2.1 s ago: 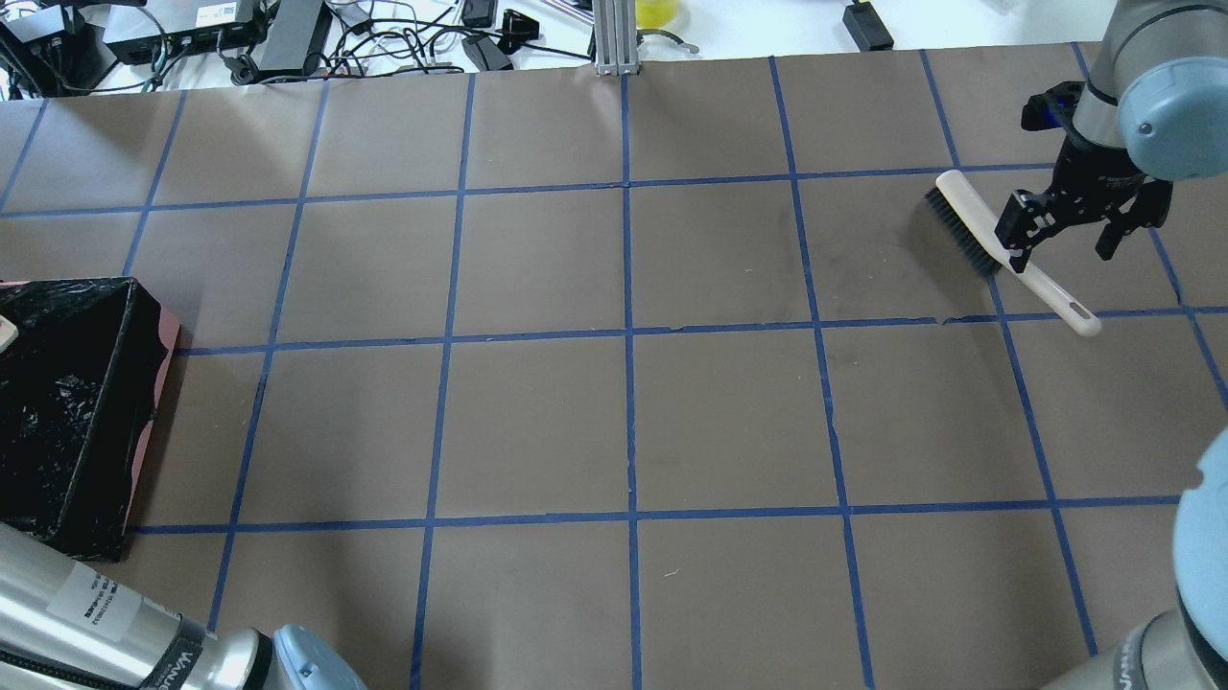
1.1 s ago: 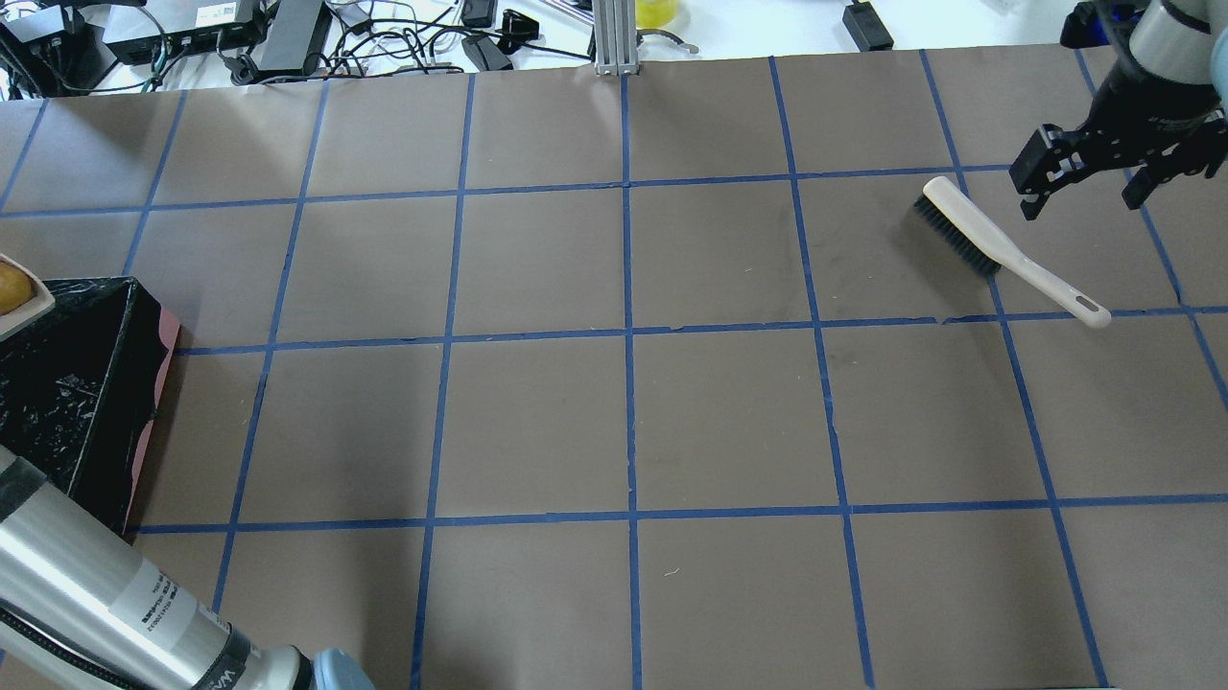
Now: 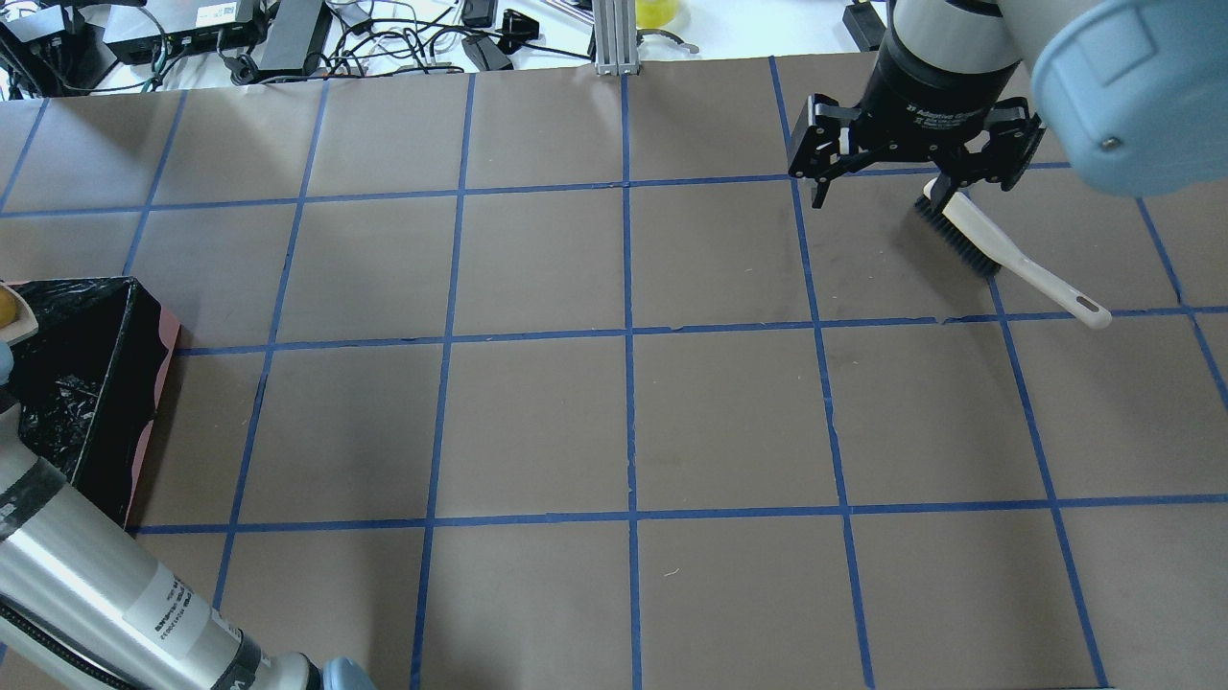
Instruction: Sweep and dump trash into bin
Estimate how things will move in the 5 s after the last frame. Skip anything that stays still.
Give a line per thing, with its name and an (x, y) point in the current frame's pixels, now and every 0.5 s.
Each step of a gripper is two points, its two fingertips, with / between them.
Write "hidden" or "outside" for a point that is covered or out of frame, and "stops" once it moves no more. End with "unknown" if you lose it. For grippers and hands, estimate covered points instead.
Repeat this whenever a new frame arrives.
beige dustpan: (12, 316) (15, 322) (15, 324) (8, 324) (8, 349) (12, 361) (8, 367) (23, 334) (92, 279) (222, 227) (303, 211)
golden bread roll: (4, 309) (8, 315) (8, 316) hidden (27, 349) (61, 429) (75, 457) (76, 463) (77, 468) (77, 468) hidden
pale yellow curved food scrap: hidden hidden hidden hidden hidden (40, 399) (72, 395) (99, 381) hidden (107, 374) hidden
robot's left gripper: outside outside outside outside outside outside outside outside outside (102, 183)/(121, 163) (204, 177)/(216, 157)

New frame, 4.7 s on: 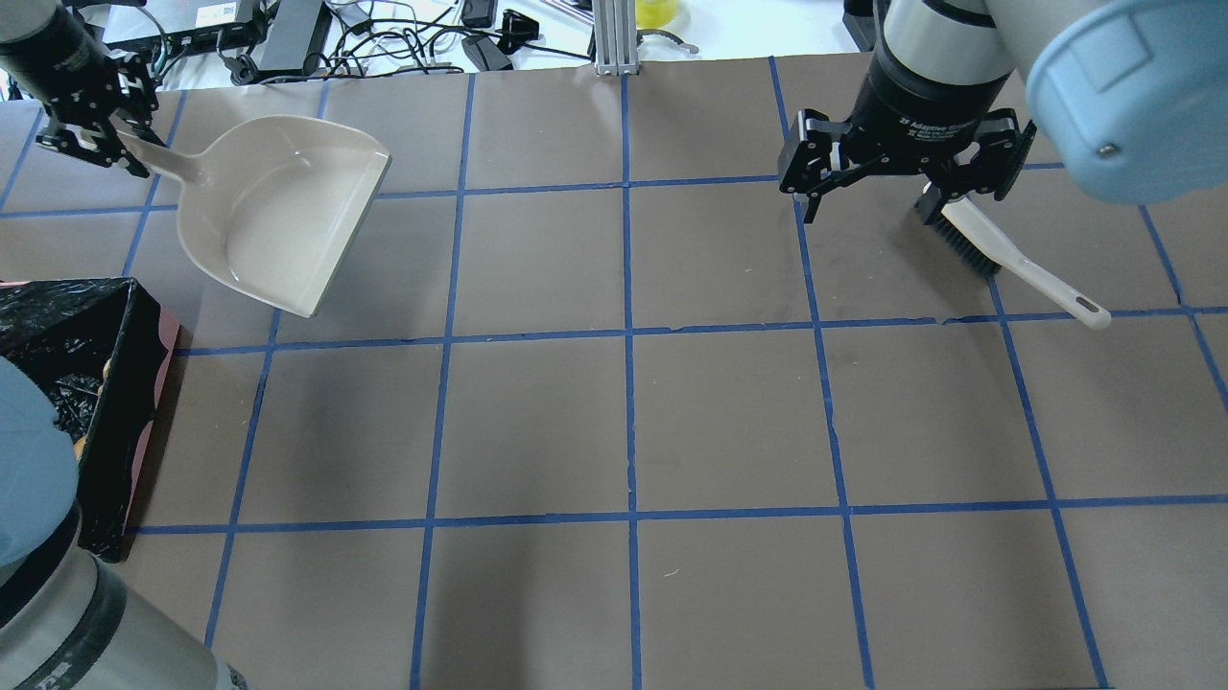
beige dustpan: (272, 209) (321, 213) (370, 217) (407, 215) (429, 216) (434, 233) (432, 245) stops
robot's left gripper: (147, 177)/(163, 157) (230, 185)/(241, 166) (271, 203)/(282, 185) (303, 210)/(312, 193) (327, 217)/(334, 200) (337, 226)/(346, 209) (324, 231)/(335, 215) (342, 224)/(361, 185) (314, 198)/(346, 146) (241, 126)/(304, 76) (190, 148)/(272, 106)
robot's right gripper: (810, 215)/(919, 217) (811, 221)/(919, 222) (812, 223)/(921, 224) (813, 223)/(921, 224) (814, 223)/(922, 224) (814, 223)/(922, 224) (814, 223)/(922, 224) (814, 224)/(922, 225) (822, 229)/(931, 229) (842, 236)/(953, 236) (836, 234)/(944, 236)

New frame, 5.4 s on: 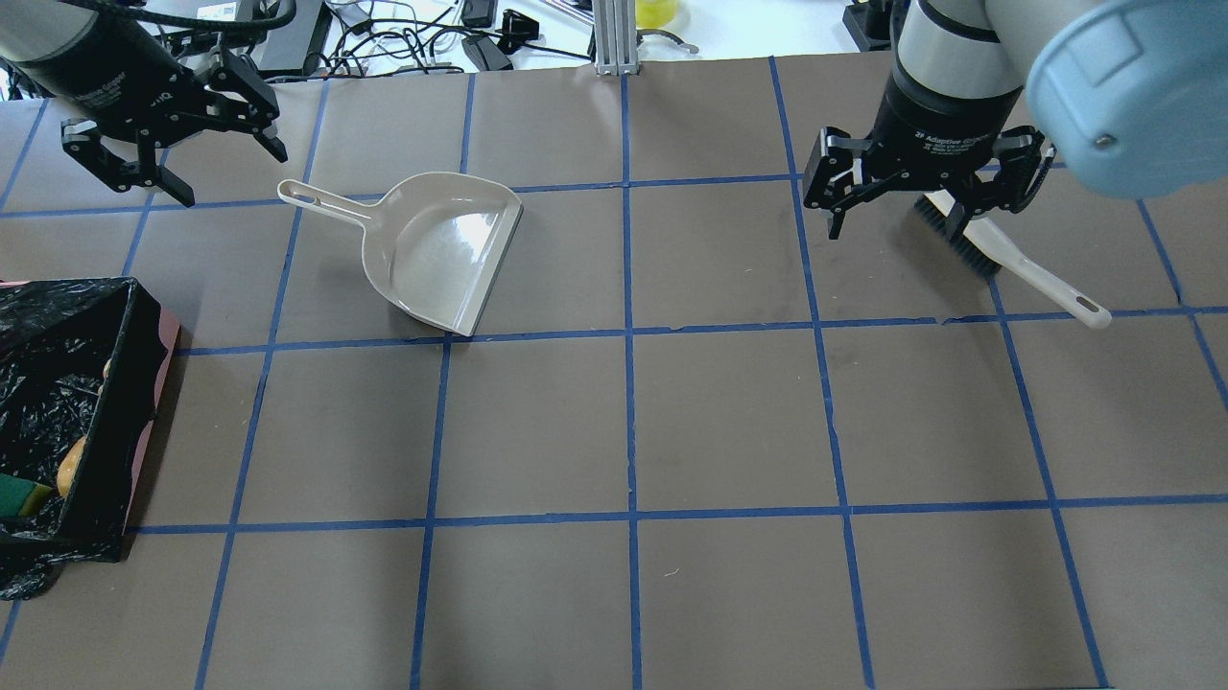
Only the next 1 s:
robot's left gripper: (199, 200)/(283, 159) (169, 153)/(258, 115) (184, 124)/(276, 100)

